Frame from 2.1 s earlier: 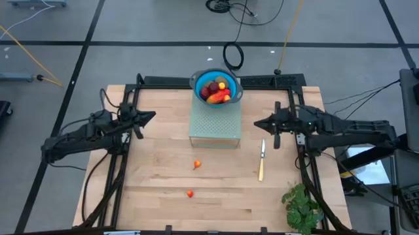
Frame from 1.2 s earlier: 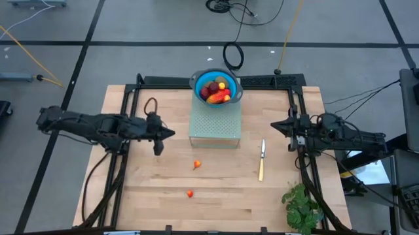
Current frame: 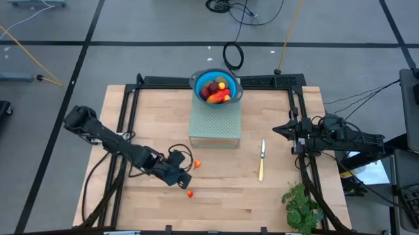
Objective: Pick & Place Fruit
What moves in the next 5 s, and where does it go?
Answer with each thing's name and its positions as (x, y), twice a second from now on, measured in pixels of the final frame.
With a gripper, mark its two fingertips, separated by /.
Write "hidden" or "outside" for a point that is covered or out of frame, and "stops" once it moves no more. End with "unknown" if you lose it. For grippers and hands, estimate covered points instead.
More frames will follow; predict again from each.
orange-yellow cherry: (197, 164) hidden hidden hidden hidden hidden hidden hidden hidden hidden (204, 153)
robot's left gripper: (188, 176)/(189, 177) (197, 164)/(197, 164) (199, 164)/(199, 164) (198, 163)/(200, 164) (194, 160)/(203, 165) (194, 161)/(202, 166) (196, 160)/(204, 165) (196, 163)/(200, 167) (195, 161)/(199, 164) (199, 156)/(202, 158) (205, 149)/(208, 148)

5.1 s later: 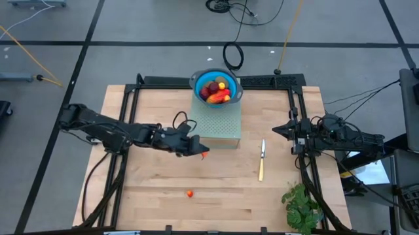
orange-yellow cherry: (204, 153) (209, 155) (209, 153) (209, 139) (207, 114) (207, 91) (209, 78) (211, 75) (209, 77) (212, 80) (213, 80)
robot's left gripper: (207, 150)/(209, 149) (213, 153)/(214, 151) (213, 153)/(214, 152) (212, 137)/(214, 141) (208, 109)/(211, 113) (206, 88)/(210, 92) (208, 70)/(212, 74) (212, 73)/(215, 76) (209, 74)/(213, 78) (208, 71)/(214, 78) (205, 74)/(211, 81)

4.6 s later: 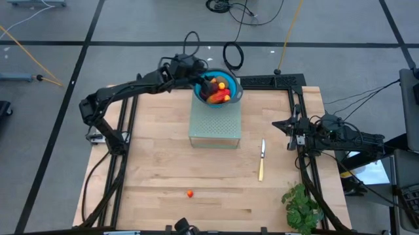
robot's left gripper: (207, 70)/(214, 76) (206, 79)/(212, 86) (209, 115)/(215, 121) (206, 147)/(212, 152) (204, 175)/(212, 181) (198, 189)/(206, 195) (188, 187)/(196, 193) (185, 190)/(193, 196) (185, 192)/(193, 198) (186, 193)/(190, 195) (186, 192)/(189, 194)
robot's right gripper: (272, 123)/(272, 123) (272, 124)/(272, 124) (272, 131)/(272, 131) (265, 139)/(265, 139) (262, 139)/(262, 139) (262, 132)/(262, 132) stops

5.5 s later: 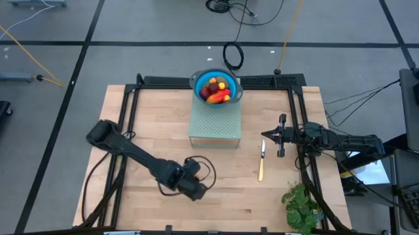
red cherry: (196, 178) (207, 156) (212, 140) (216, 123) (215, 100) (213, 87) (213, 93) (213, 98) stops
robot's left gripper: (194, 180)/(197, 182) (210, 156)/(212, 160) (213, 142)/(214, 146) (220, 119)/(221, 123) (220, 95)/(222, 98) (216, 91)/(218, 93) (212, 95)/(215, 98) (212, 93)/(216, 99) (207, 95)/(211, 99) (203, 109)/(206, 115) (203, 121)/(205, 126)

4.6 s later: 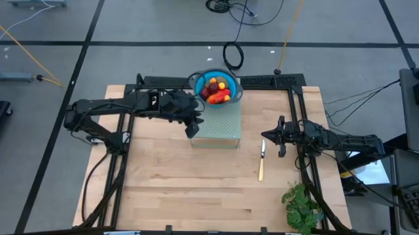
robot's left gripper: (201, 114)/(204, 119) (202, 124)/(203, 130) (180, 127)/(181, 133) (168, 130)/(169, 135) (166, 132)/(167, 137) (167, 132)/(167, 137) (161, 128)/(161, 134) (159, 127)/(159, 133) (159, 129)/(157, 135) (158, 129)/(157, 136) (162, 132)/(161, 138)
robot's right gripper: (261, 134)/(261, 134) (261, 134)/(261, 134) (260, 132)/(260, 132) (259, 132)/(259, 132) (257, 133)/(257, 133) (254, 139)/(254, 139) (259, 156)/(259, 156) (262, 166)/(262, 166) (262, 167)/(262, 166) (261, 167)/(264, 166) (260, 167)/(266, 167)

